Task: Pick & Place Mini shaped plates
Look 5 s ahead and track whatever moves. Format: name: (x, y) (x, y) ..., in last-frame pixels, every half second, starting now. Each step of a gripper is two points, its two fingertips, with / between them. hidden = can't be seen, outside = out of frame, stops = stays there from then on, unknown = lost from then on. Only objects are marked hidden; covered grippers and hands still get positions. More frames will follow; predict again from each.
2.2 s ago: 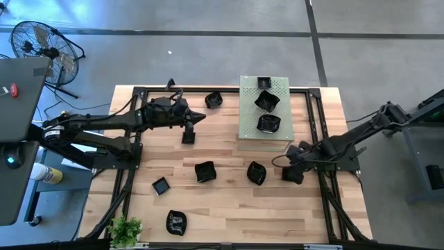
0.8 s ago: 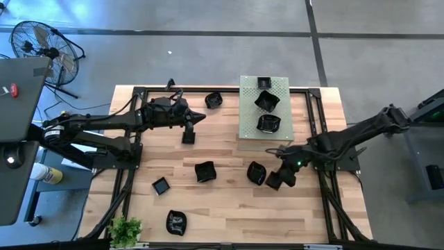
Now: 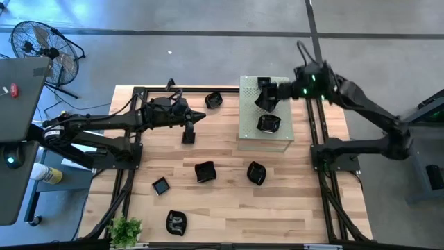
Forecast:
small black square plate: (268, 91) (265, 80) stops
robot's left gripper: (206, 115)/(206, 115) (206, 115)/(206, 115) (205, 114)/(205, 114) (204, 118)/(204, 118) (199, 128)/(199, 128) (178, 141)/(179, 143) (176, 155)/(177, 160) (178, 171)/(177, 177) (174, 193)/(172, 199) (176, 209)/(174, 215) (177, 211)/(175, 217)
robot's right gripper: (274, 90)/(274, 90) (269, 78)/(269, 78) (270, 77)/(271, 78) (266, 82)/(266, 82) (258, 109)/(259, 109) (258, 113)/(258, 113) (258, 114)/(258, 114) (258, 115)/(258, 115) (258, 116)/(258, 116) (257, 119)/(257, 119) (257, 121)/(257, 121)

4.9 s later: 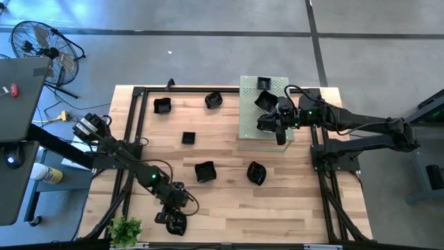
black rounded plate: (176, 223) (176, 224) (191, 190) (216, 141) (227, 127) (230, 124) (238, 122) (266, 119) (266, 122) stops
robot's left gripper: (178, 211)/(176, 217) (175, 214)/(175, 214) (181, 190)/(181, 190) (208, 131)/(208, 131) (219, 122)/(219, 122) (219, 122)/(219, 122) (218, 113)/(221, 117) (225, 114)/(225, 115) (219, 115)/(219, 115) (217, 118)/(217, 118) (208, 126)/(208, 126)
robot's right gripper: (257, 121)/(257, 121) (257, 121)/(257, 121) (257, 121)/(257, 121) (255, 121)/(255, 121) (240, 123)/(243, 119) (238, 122)/(238, 121) (246, 114)/(246, 113) (273, 110)/(273, 110) (274, 117)/(274, 117) (273, 111)/(275, 109) (267, 129)/(267, 129)

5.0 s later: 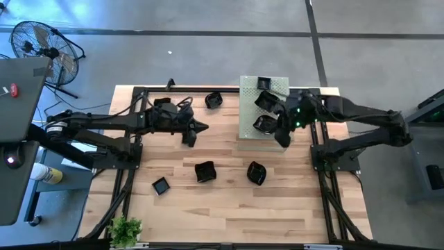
small black square plate: (189, 138) (189, 138) (189, 138) (189, 137) (191, 137) (192, 138) (190, 141) (190, 141) (191, 141) (192, 141) (198, 127)
robot's left gripper: (208, 126)/(208, 126) (184, 120)/(184, 120) (182, 130)/(185, 130) (181, 137)/(184, 137) (185, 137)/(186, 137) (184, 136)/(186, 135) (185, 136)/(186, 136) (185, 136)/(186, 136) (185, 139)/(187, 139) (187, 141)/(188, 141) (195, 121)/(195, 121)
robot's right gripper: (267, 129)/(267, 129) (266, 137)/(266, 137) (265, 136)/(265, 136) (264, 136)/(264, 135) (264, 136)/(264, 135) (264, 135)/(264, 135) (264, 135)/(264, 134) (264, 135)/(264, 134) (264, 135)/(264, 134) (264, 135)/(264, 134) (257, 130)/(257, 130)

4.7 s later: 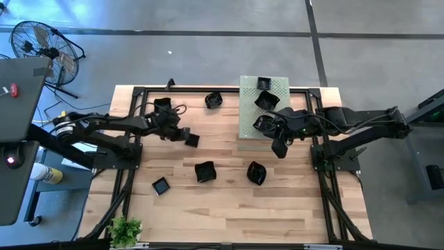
small black square plate: (192, 140) (202, 118) (212, 97) (213, 96) (217, 96) (223, 92) (248, 76) (263, 77) (265, 79) stops
robot's left gripper: (188, 139)/(189, 139) (201, 105)/(201, 105) (206, 94)/(206, 94) (208, 93)/(208, 93) (212, 93)/(212, 93) (212, 94)/(213, 96) (196, 94)/(200, 98) (201, 102)/(201, 102) (201, 103)/(201, 103) (202, 105)/(202, 105) (202, 106)/(202, 106)
robot's right gripper: (264, 135)/(264, 134) (246, 122)/(246, 121) (227, 100)/(229, 98) (224, 98)/(226, 95) (225, 96)/(227, 94) (227, 92)/(227, 92) (250, 75)/(250, 74) (271, 73)/(271, 73) (270, 78)/(270, 78) (268, 77)/(271, 77) (268, 73)/(268, 73)

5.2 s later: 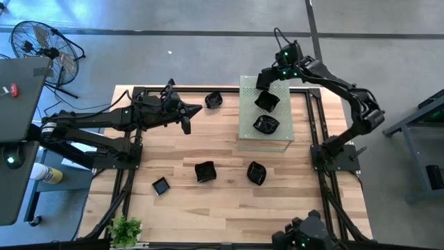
robot's left gripper: (202, 106)/(202, 106) (202, 107)/(202, 107) (201, 109)/(201, 109) (202, 109)/(202, 109) (202, 110)/(202, 110) (202, 110)/(202, 110) (202, 110)/(202, 110) (203, 112)/(203, 112) (210, 117)/(210, 117) (209, 117)/(209, 117) (206, 123)/(206, 123)
robot's right gripper: (268, 73)/(268, 73) (268, 76)/(268, 76) (265, 74)/(268, 71) (267, 77)/(268, 76) (268, 75)/(268, 75) (267, 76)/(267, 76) (266, 77)/(267, 76) (265, 80)/(266, 79) (270, 113)/(270, 113) (268, 156)/(269, 156) (268, 167)/(271, 165)

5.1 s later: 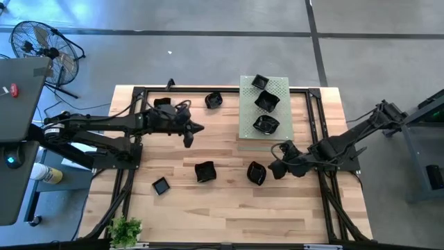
black rounded plate: (257, 173) (257, 173) (257, 173) (257, 173) (257, 173) (253, 174) (252, 181) (260, 145) (266, 119) (266, 122) (266, 124)
robot's right gripper: (268, 167)/(271, 165) (268, 168)/(274, 166) (264, 170)/(270, 168) (265, 170)/(270, 169) (263, 170)/(266, 169) (259, 171)/(260, 171) (258, 176)/(258, 176) (267, 130)/(267, 130) (268, 107)/(268, 107) (268, 111)/(268, 110) (267, 117)/(267, 115)

